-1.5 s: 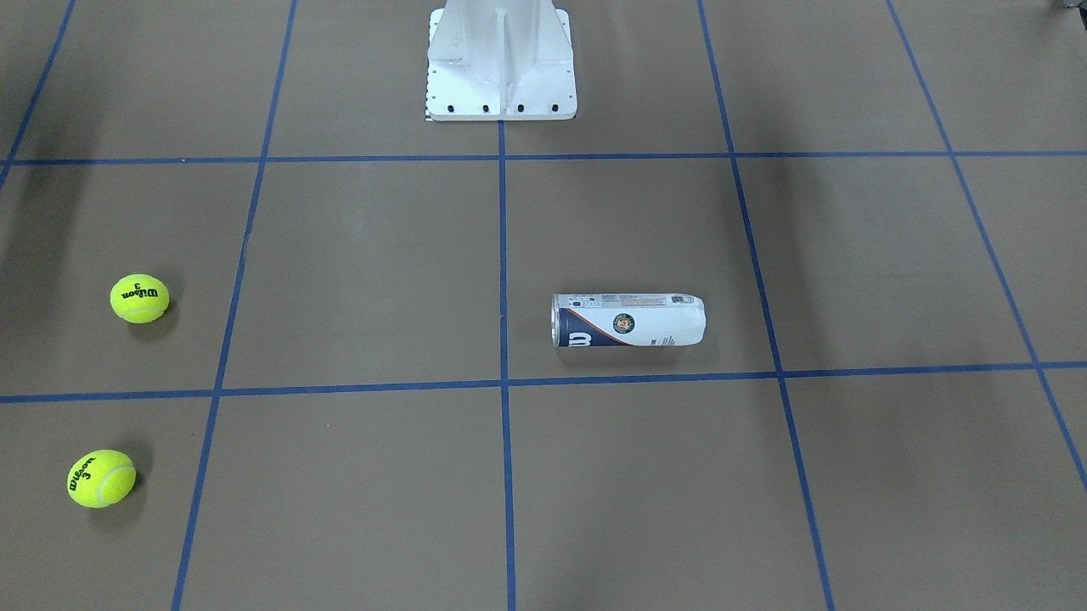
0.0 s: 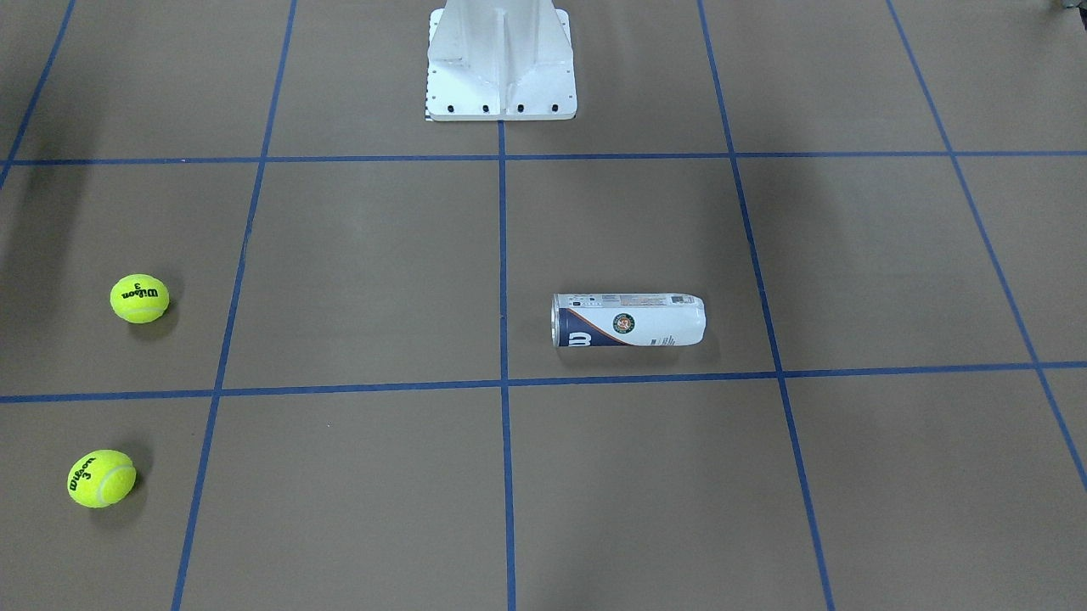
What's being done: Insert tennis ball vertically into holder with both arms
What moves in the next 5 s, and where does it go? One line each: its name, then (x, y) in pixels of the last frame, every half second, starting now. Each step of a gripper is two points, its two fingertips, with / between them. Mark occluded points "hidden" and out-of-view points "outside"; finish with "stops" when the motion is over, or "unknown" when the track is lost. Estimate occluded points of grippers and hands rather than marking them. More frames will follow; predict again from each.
robot's left gripper: outside outside/(1023, 246) (987, 293)/(922, 247) (850, 319)/(802, 265) (707, 322)/(671, 265) (610, 308)/(586, 252) (565, 318)/(550, 265) (565, 332)/(557, 279) (568, 346)/(562, 293) (562, 341)/(558, 292) (560, 338)/(556, 289)

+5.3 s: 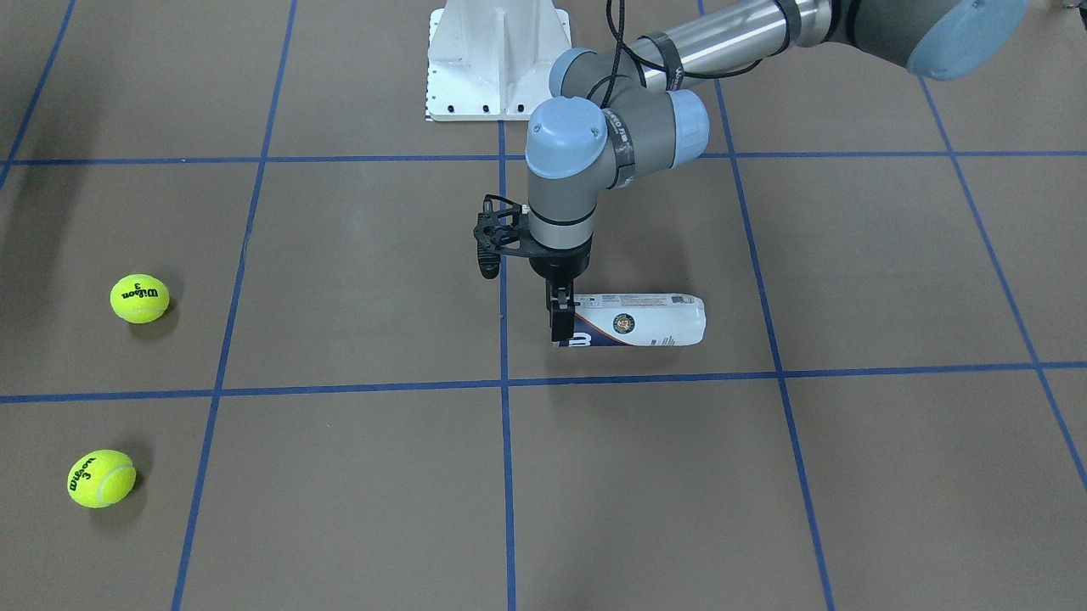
clear tennis ball can: (628, 321) (628, 321) (628, 321) (623, 319) (613, 314) (584, 301) (537, 279) (491, 257) (512, 259) (545, 268) (544, 271)
robot's left gripper: (559, 337)/(556, 288) (560, 339)/(555, 291) (560, 345)/(556, 296) (560, 346)/(556, 300) (554, 342)/(550, 301) (516, 309)/(507, 269) (486, 289)/(458, 247) (489, 269)/(450, 218) (527, 256)/(489, 203) (587, 278)/(547, 229) (597, 281)/(559, 233)

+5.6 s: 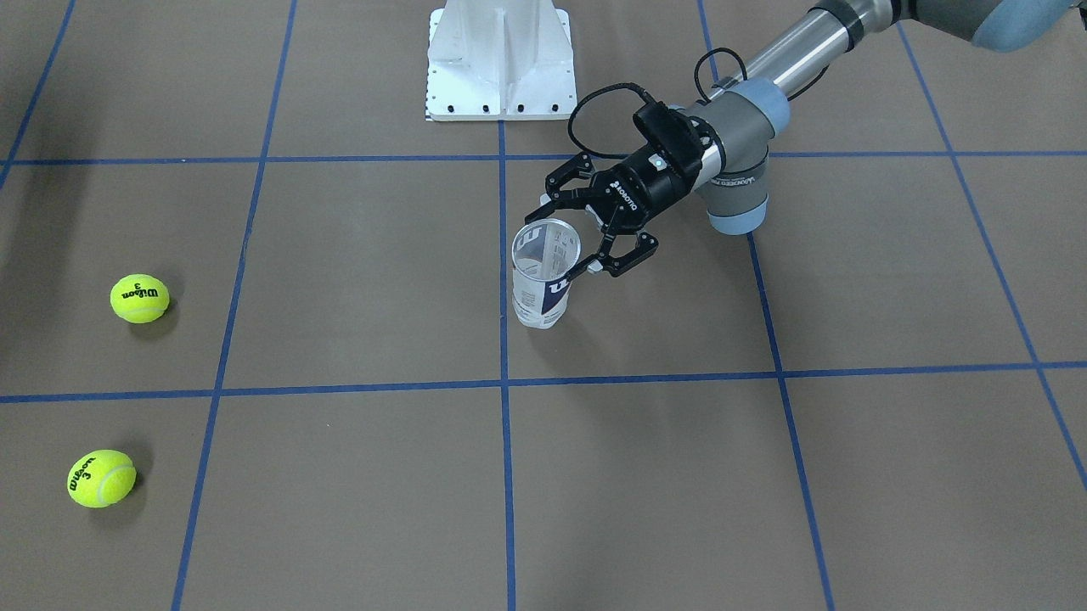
robot's left gripper: (562, 275)/(527, 228) (552, 273)/(518, 227) (549, 272)/(515, 225) (551, 271)/(517, 225) (556, 272)/(519, 221) (556, 272)/(519, 221) (553, 261)/(512, 203) (570, 248)/(527, 189) (658, 258)/(615, 203) (659, 278)/(619, 227) (626, 288)/(590, 238)

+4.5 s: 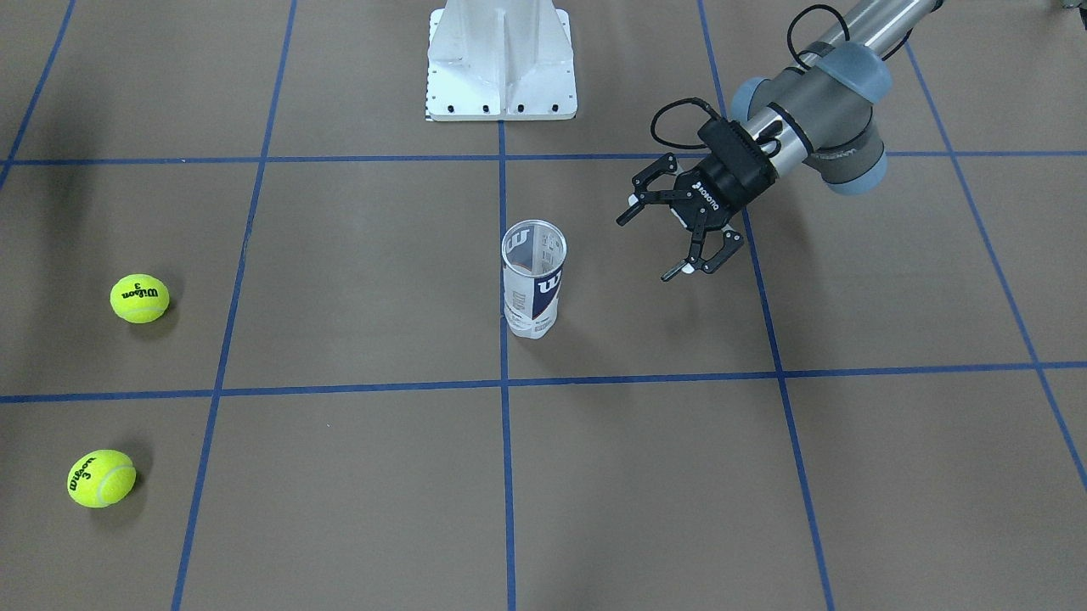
yellow tennis ball: (139, 299) (139, 299) (139, 299) (139, 299) (139, 299) (139, 299) (141, 298) (144, 298) (147, 297) (152, 291) (158, 285)
robot's left gripper: (660, 277)/(620, 226) (627, 288)/(591, 238) (592, 287)/(558, 236) (591, 288)/(556, 237) (592, 289)/(558, 239) (594, 293)/(559, 244) (595, 295)/(560, 246) (595, 296)/(561, 247) (597, 296)/(562, 247) (597, 298)/(563, 249) (587, 309)/(553, 260)
robot's right gripper: outside outside (76, 242)/(4, 252) (141, 248)/(74, 259) (157, 264)/(89, 276) (168, 291)/(99, 303) (165, 294)/(97, 303) (180, 291)/(115, 300) (182, 291)/(125, 299) (177, 284)/(129, 291) (190, 272)/(138, 281)

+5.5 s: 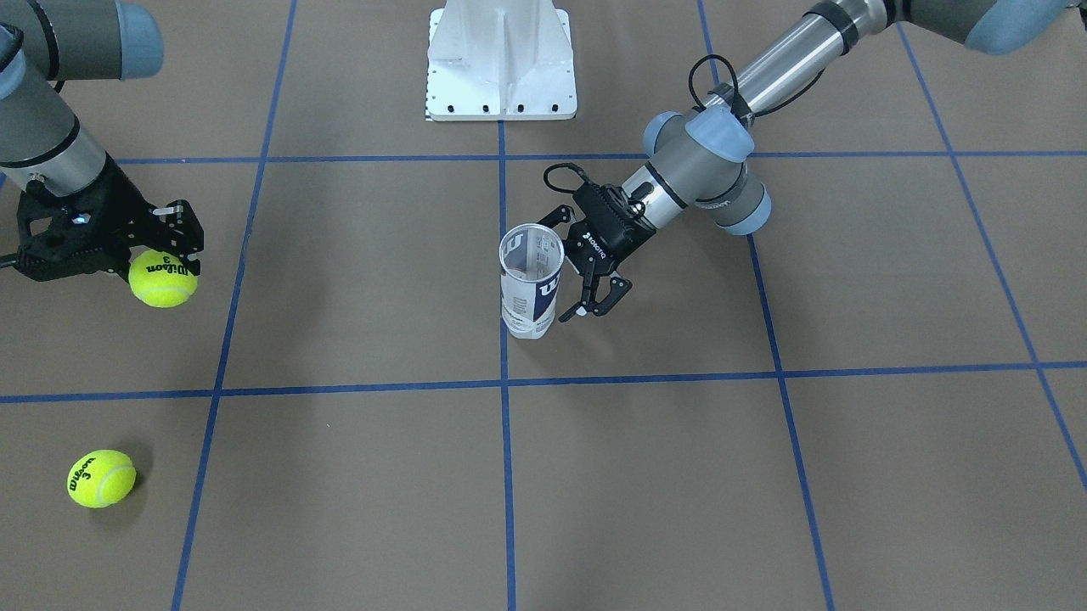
yellow tennis ball: (163, 278) (163, 278) (163, 277) (171, 274) (182, 271) (231, 250) (316, 212) (402, 174) (465, 165) (501, 192) (519, 211)
robot's left gripper: (560, 318)/(525, 270) (558, 318)/(523, 270) (550, 315)/(515, 267) (547, 316)/(511, 269) (541, 320)/(504, 274) (538, 322)/(501, 275) (536, 322)/(502, 279) (533, 321)/(501, 281) (529, 320)/(497, 280) stops
robot's right gripper: (199, 272)/(147, 283) (200, 272)/(147, 283) (201, 271)/(148, 283) (211, 271)/(157, 284) (223, 265)/(169, 280) (260, 253)/(206, 269) (335, 210)/(283, 229) (428, 157)/(375, 179) (523, 160)/(469, 181) (551, 197)/(497, 213) (552, 206)/(500, 220)

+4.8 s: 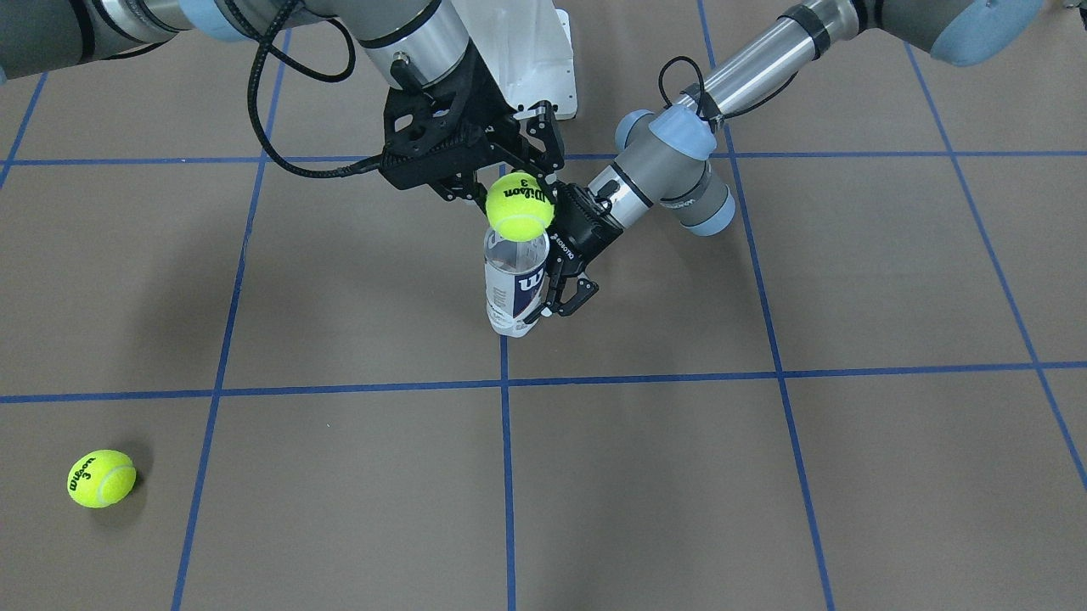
yellow tennis ball: (520, 207) (518, 216) (516, 225) (513, 244) (509, 275) (506, 306) (504, 316) stops
robot's right gripper: (553, 203)/(500, 218) (550, 214)/(498, 226) (547, 226)/(496, 237) (556, 224)/(485, 237) (560, 211)/(486, 227) (557, 204)/(482, 221) (490, 233)/(413, 247) (340, 326)/(256, 340) (137, 430)/(43, 456) (128, 469)/(45, 494) (142, 462)/(63, 484)

